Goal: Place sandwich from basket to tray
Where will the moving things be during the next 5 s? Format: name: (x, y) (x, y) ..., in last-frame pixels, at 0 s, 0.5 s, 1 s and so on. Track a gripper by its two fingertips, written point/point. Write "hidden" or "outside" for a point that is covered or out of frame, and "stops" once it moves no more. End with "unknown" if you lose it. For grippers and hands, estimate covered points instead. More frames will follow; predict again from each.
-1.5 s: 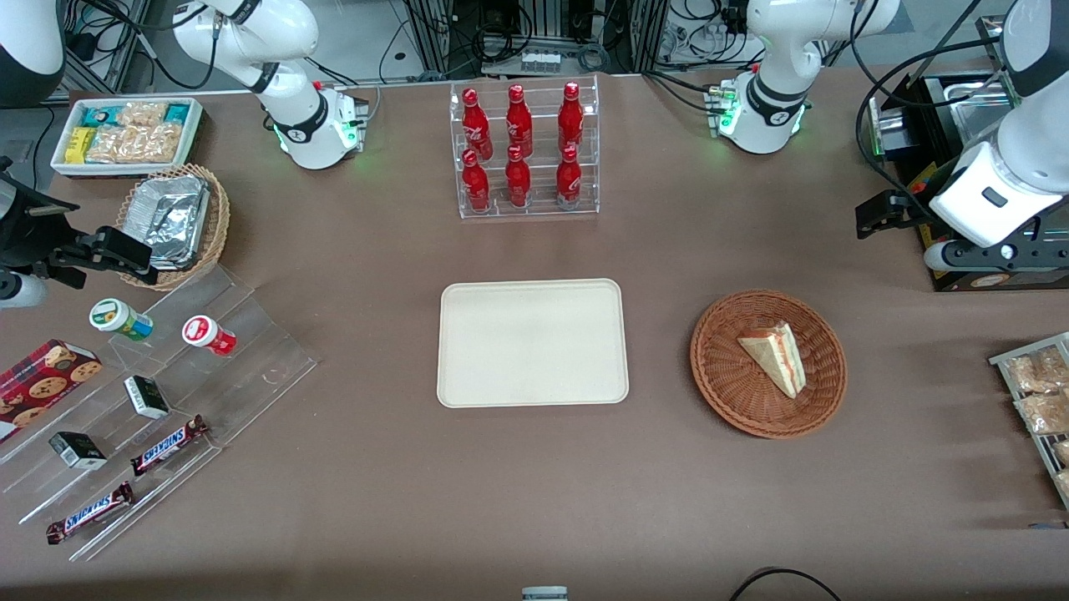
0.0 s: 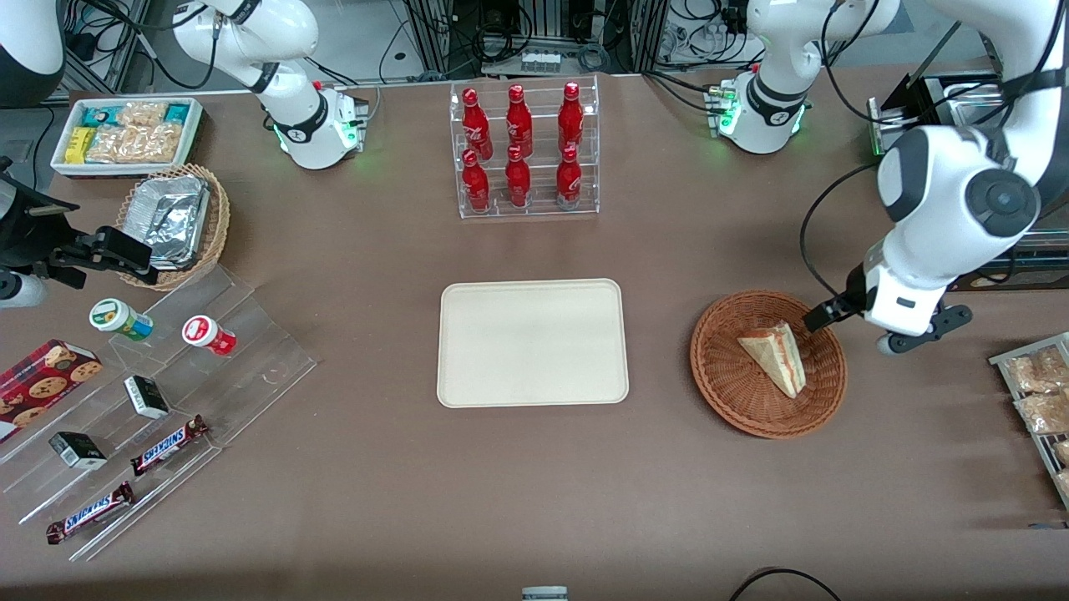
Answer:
triangular sandwich: (773, 357) (773, 357) (773, 357) (773, 357) (773, 357) (739, 356) (702, 356) (628, 346) (581, 342) (578, 346) (575, 350)
gripper: (811, 328)/(856, 307) (781, 343)/(820, 318) (767, 354)/(804, 330) (769, 356)/(785, 344) (774, 351)/(784, 345) (767, 340)/(775, 337) (699, 329)/(707, 328) (619, 319)/(627, 320) (578, 325)/(585, 326) (576, 339)/(583, 339) (573, 342)/(584, 343)

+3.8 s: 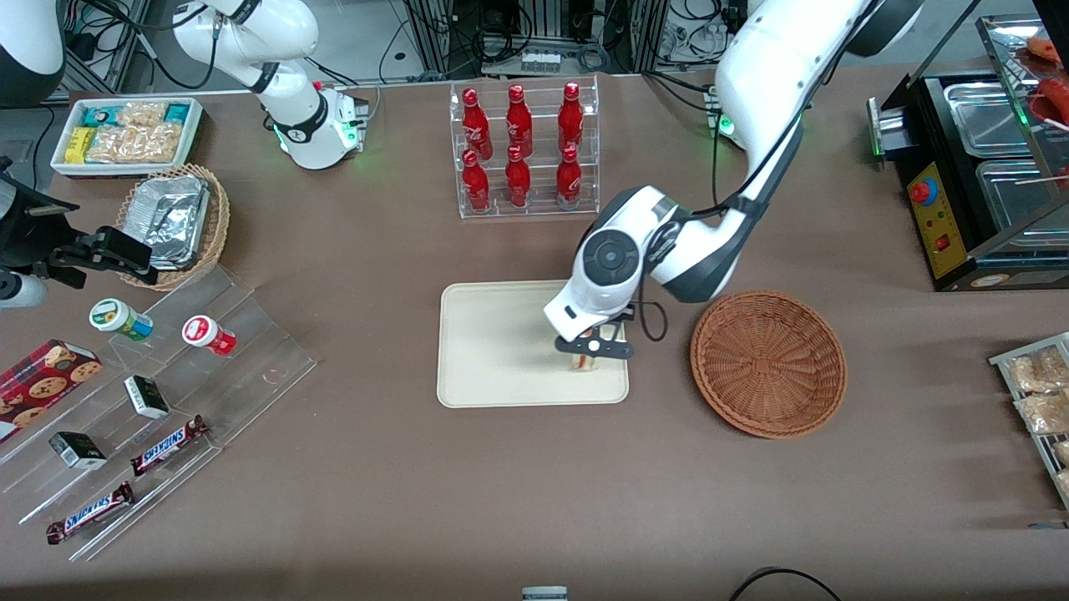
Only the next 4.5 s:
gripper: (590, 320)/(597, 321) (574, 334)/(581, 334) (575, 341)/(583, 342) (564, 341)/(593, 342) (554, 344)/(599, 344) (569, 348)/(618, 346) (642, 364)/(696, 353) (738, 356)/(797, 346) (829, 315)/(895, 311) unknown

